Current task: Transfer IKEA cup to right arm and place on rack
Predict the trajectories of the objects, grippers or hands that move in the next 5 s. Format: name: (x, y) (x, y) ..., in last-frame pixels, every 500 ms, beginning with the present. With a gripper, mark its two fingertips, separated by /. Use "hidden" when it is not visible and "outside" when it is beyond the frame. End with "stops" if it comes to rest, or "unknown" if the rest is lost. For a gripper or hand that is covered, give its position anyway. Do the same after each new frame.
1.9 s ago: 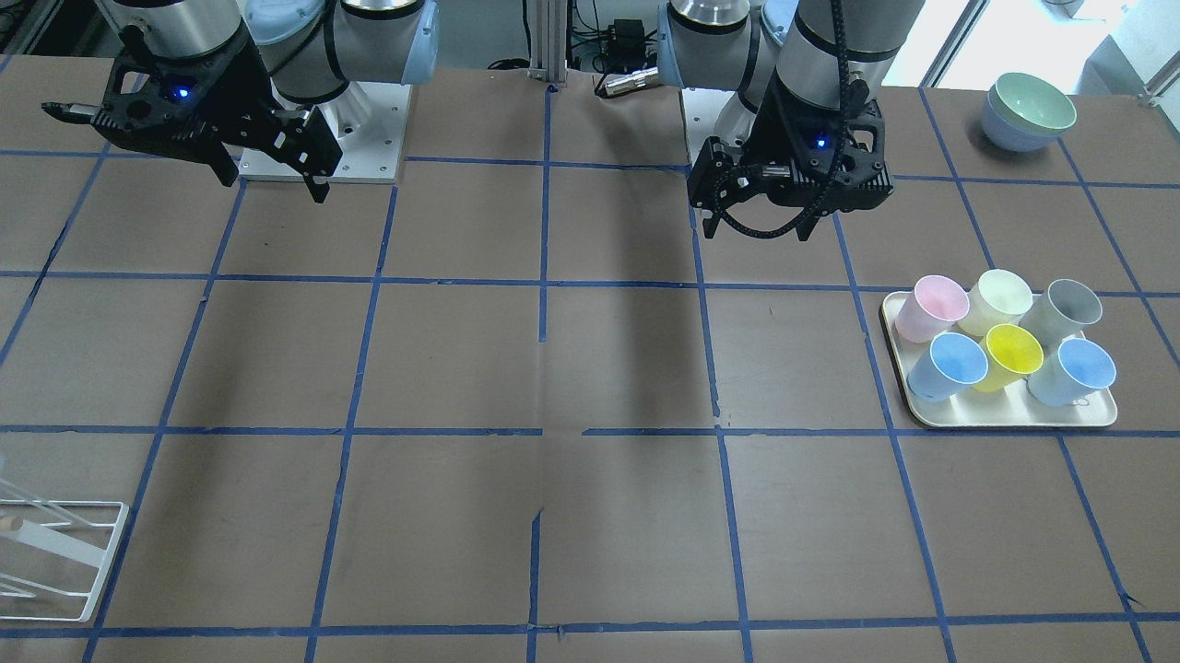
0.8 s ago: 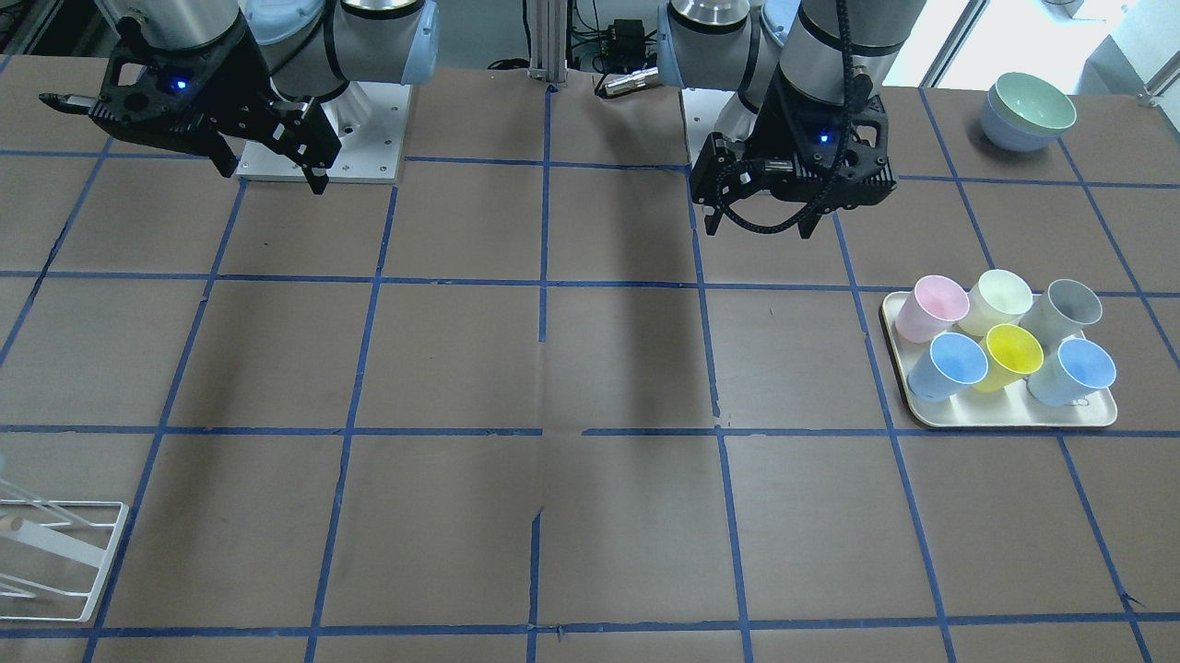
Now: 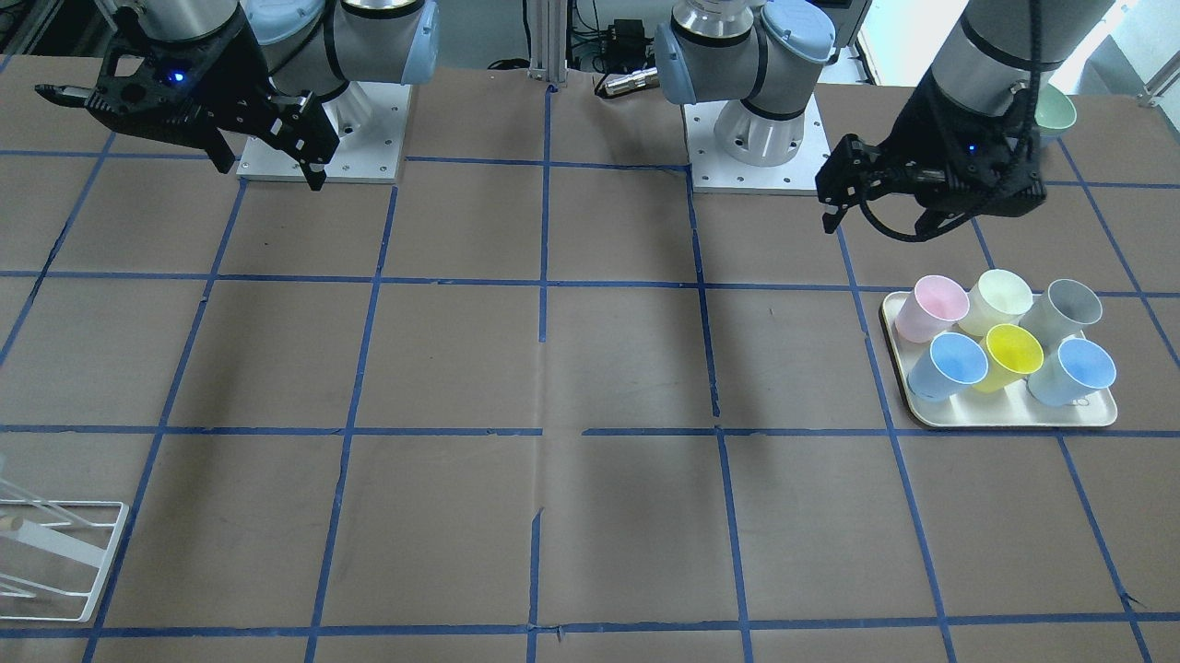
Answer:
grey plastic cup: (1062, 311) (1062, 311) (1062, 311) (1062, 311) (1062, 311) (1062, 311) (1062, 311) (1064, 311) (1066, 310) (1035, 283) (1005, 256)
robot's left gripper: (909, 236)/(825, 229) (1019, 258)/(939, 240) (1108, 302)/(1034, 275) (1150, 332)/(1084, 299) (1149, 332)/(1091, 297) (1136, 336)/(1082, 301) (1116, 343)/(1065, 309) (1096, 340)/(1068, 321) (1085, 329)/(1083, 328) (1122, 316)/(1120, 315) (1087, 273)/(1085, 272)

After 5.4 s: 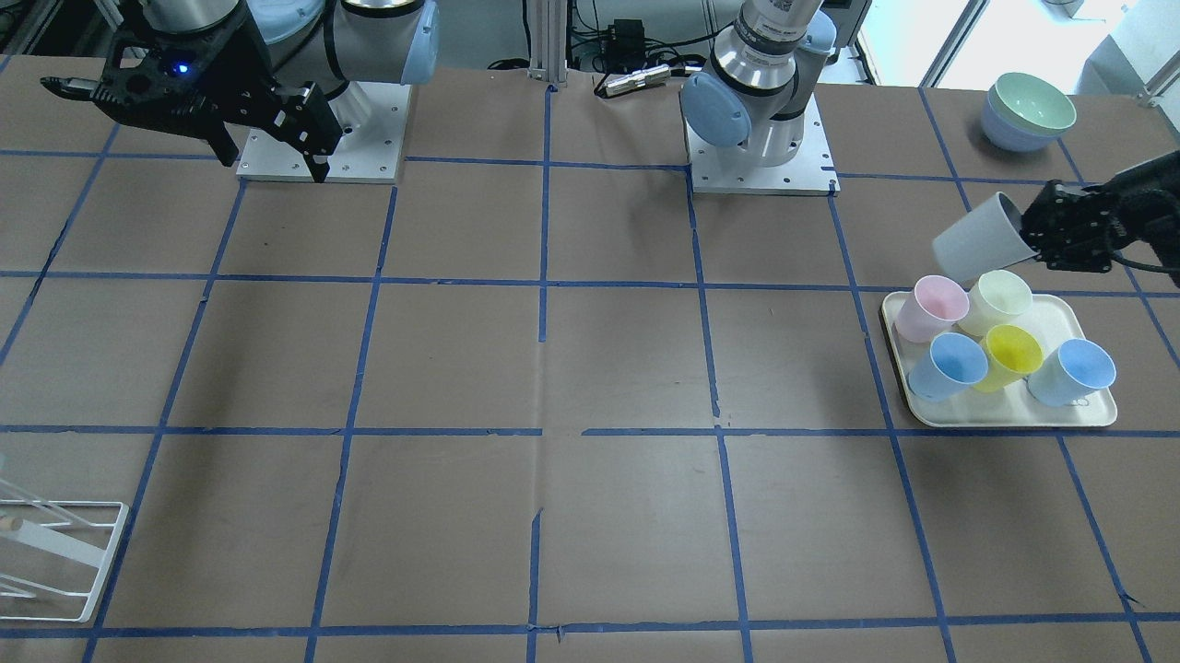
grey plastic cup: (983, 238) (856, 214) (729, 191) (651, 161) (585, 130) (543, 113) (523, 107) (522, 106) (521, 105) (518, 104) (508, 106)
robot's left gripper: (998, 262)/(997, 260) (840, 259)/(840, 257) (678, 210)/(678, 208) (596, 180)/(596, 178) (557, 157)/(557, 155) (546, 145)/(546, 143) (516, 143)/(516, 140) (512, 146)/(512, 143) (510, 140)/(510, 137) (510, 137)/(509, 123) (528, 160)/(525, 82)
robot's right gripper: (320, 178)/(239, 163) (377, 142)/(300, 145) (452, 84)/(388, 115) (475, 52)/(436, 107) (446, 62)/(444, 129) (431, 93)/(451, 157) (452, 116)/(460, 175) (483, 93)/(490, 151) (491, 91)/(497, 145) (498, 98)/(503, 139) (488, 93)/(496, 137)

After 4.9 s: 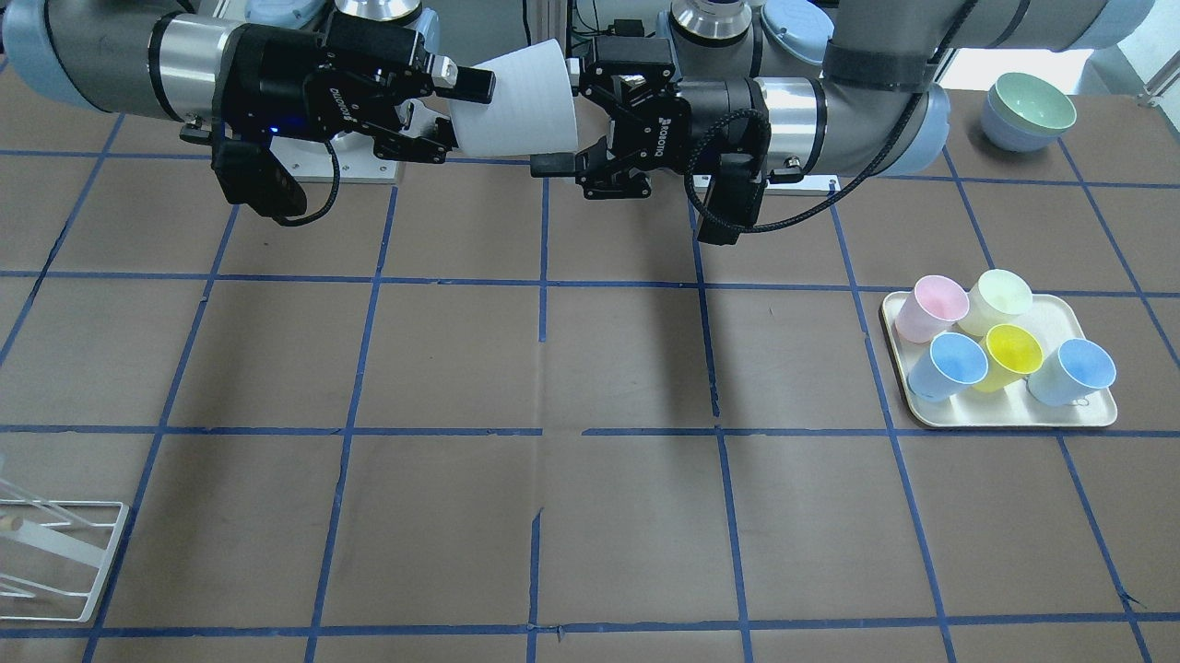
grey plastic cup: (514, 101) (457, 143) (400, 185) (342, 228) (241, 284) (139, 341) (54, 391) (23, 419) (2, 442) (4, 454) (6, 464)
robot's left gripper: (525, 159)/(522, 87) (542, 145)/(537, 58) (594, 144)/(571, 59) (711, 218)/(654, 162) (798, 238)/(718, 222) (829, 260)/(742, 257) (827, 269)/(736, 267) stops
robot's right gripper: (490, 93)/(497, 136) (442, 109)/(456, 152) (335, 155)/(362, 193) (327, 221)/(313, 240) (228, 258)/(176, 272) (146, 304)/(76, 318) (72, 381)/outside (4, 407)/outside outside (3, 440)/outside (4, 455)/outside

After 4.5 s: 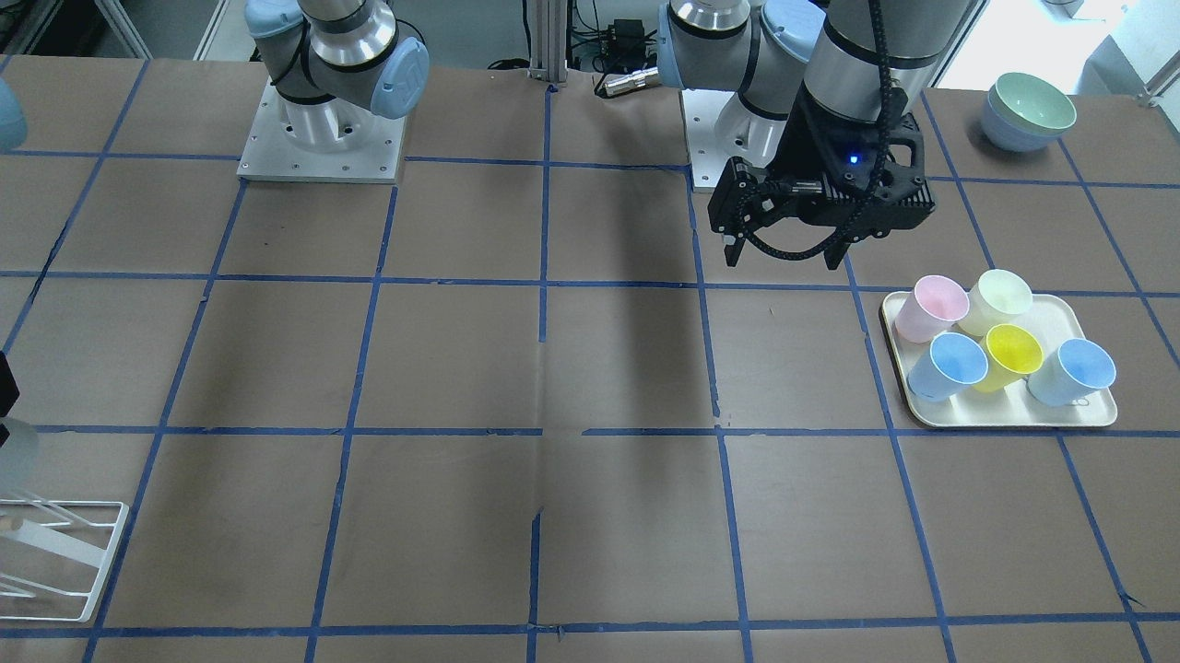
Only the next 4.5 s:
grey plastic cup: (4, 455) (6, 464) (8, 474) (16, 477) (24, 480) stops
robot's right gripper: (3, 440)/outside (4, 457)/outside (10, 463)/outside (27, 468)/outside (44, 463)/outside (45, 426)/outside (108, 328)/(20, 328) (220, 210)/(137, 201) (322, 173)/(236, 164) (338, 180)/(252, 173)

